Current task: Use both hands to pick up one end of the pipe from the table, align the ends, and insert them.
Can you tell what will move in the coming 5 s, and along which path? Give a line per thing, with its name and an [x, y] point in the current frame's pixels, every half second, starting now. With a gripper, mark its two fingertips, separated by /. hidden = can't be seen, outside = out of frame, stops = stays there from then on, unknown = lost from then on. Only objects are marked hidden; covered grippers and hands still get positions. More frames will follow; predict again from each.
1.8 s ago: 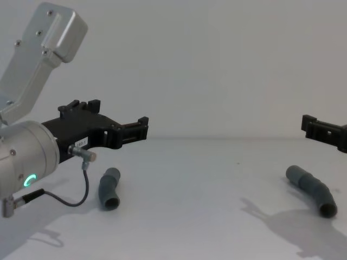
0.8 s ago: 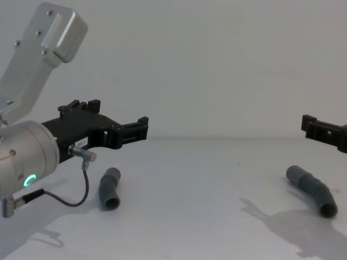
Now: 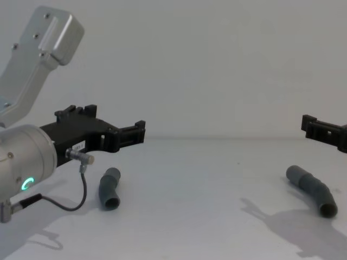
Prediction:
robot's left gripper: [97, 108]/[143, 125] [77, 127]/[124, 138] [58, 141]/[106, 147] [66, 145]/[111, 150] [79, 155]/[122, 159] [81, 160]/[124, 166] [83, 170]/[126, 176] [88, 174]/[130, 182] [93, 176]/[131, 184] [103, 179]/[123, 182] [106, 179]/[120, 182]

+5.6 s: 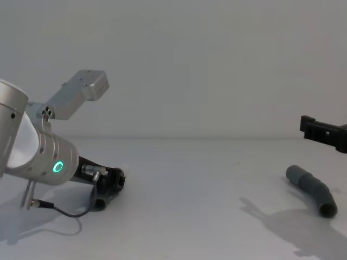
gray corrugated pipe with white connector: [108, 187] [108, 187] [108, 187] [108, 187] [108, 187] [108, 187] [108, 187] [108, 187] [108, 187] [108, 187] [112, 175]
gray corrugated pipe with plain socket: [313, 190] [313, 190] [313, 190] [313, 190] [313, 190] [313, 190] [314, 189] [316, 189] [318, 189] [317, 189] [312, 177]
robot's left gripper: [106, 179]/[120, 182] [106, 179]/[120, 182] [106, 179]/[120, 182] [106, 179]/[120, 182] [106, 179]/[120, 182] [106, 179]/[120, 182] [106, 179]/[120, 182] [106, 179]/[120, 182] [106, 179]/[120, 182] [106, 179]/[120, 182] [113, 167]/[126, 172]
robot's right gripper: [300, 120]/outside [288, 137]/[337, 126] [282, 150]/[330, 138] [278, 161]/[324, 150] [277, 168]/[322, 159] [283, 178]/[328, 171] [285, 183]/[330, 176] [292, 183]/[323, 178] [302, 182]/[314, 180] [302, 182]/[314, 180] [297, 170]/[309, 168]

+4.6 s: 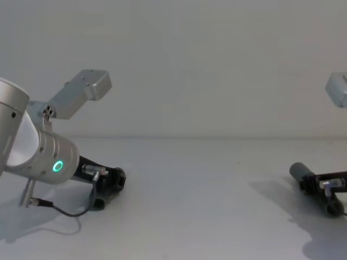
gray corrugated pipe with white connector: [108, 187] [113, 172] [122, 145] [137, 122] [148, 116] [151, 119] [148, 116] [145, 119] [142, 123] [138, 126] [134, 125]
gray corrugated pipe with plain socket: [317, 189] [311, 174] [303, 155] [295, 148] [287, 149] [285, 150] [287, 153] stops
robot's left gripper: [107, 179]/[120, 182] [116, 162]/[128, 168] [129, 136]/[140, 144] [147, 114]/[155, 123] [161, 109]/[168, 119] [168, 114]/[170, 125] [166, 113]/[166, 122] [166, 111]/[163, 120] [163, 122]/[160, 131] [155, 124]/[153, 134] [152, 124]/[150, 133]
robot's right gripper: [302, 181]/[313, 179] [295, 165]/[306, 163] [286, 146]/[296, 143] [274, 138]/[283, 133] [265, 140]/[271, 132] [264, 143]/[269, 132] [268, 146]/[272, 134] [266, 156]/[269, 143] [263, 153]/[267, 141] [264, 152]/[268, 139] [265, 151]/[269, 138]

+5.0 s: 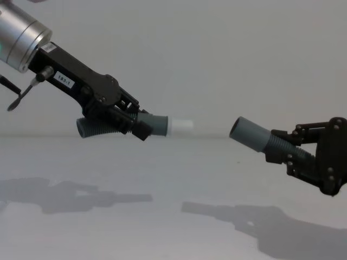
gray corrugated pipe with white connector: [134, 125] [138, 127] [143, 130] [145, 127] [152, 123] [155, 124] [157, 124] [158, 122] [159, 121] [161, 121] [165, 120]
gray corrugated pipe with plain socket: [286, 153] [283, 155] [282, 157] [283, 159] [281, 158] [278, 149] [275, 144] [275, 149] stops
robot's left gripper: [152, 124]/[150, 133] [156, 126]/[153, 136] [161, 130]/[156, 139] [164, 127]/[158, 137] [170, 123]/[165, 133] [173, 126]/[168, 135] [175, 126]/[169, 135] [176, 124]/[170, 133] [177, 123]/[172, 133] [179, 123]/[173, 133] [183, 122]/[177, 131]
robot's right gripper: [265, 151]/[269, 138] [263, 154]/[266, 141] [262, 158]/[265, 144] [262, 162]/[264, 148] [261, 162]/[263, 148] [257, 153]/[260, 140] [255, 147]/[257, 134] [254, 152]/[256, 140] stops

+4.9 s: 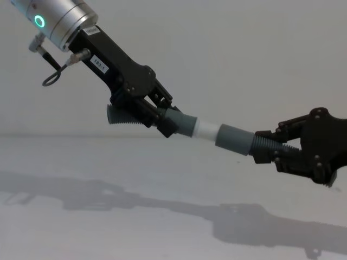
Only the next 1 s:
gray corrugated pipe with white connector: [164, 120] [170, 121] [173, 121]
robot's left gripper: [182, 122]/[176, 132] [186, 122]/[181, 131] [193, 123]/[187, 132]

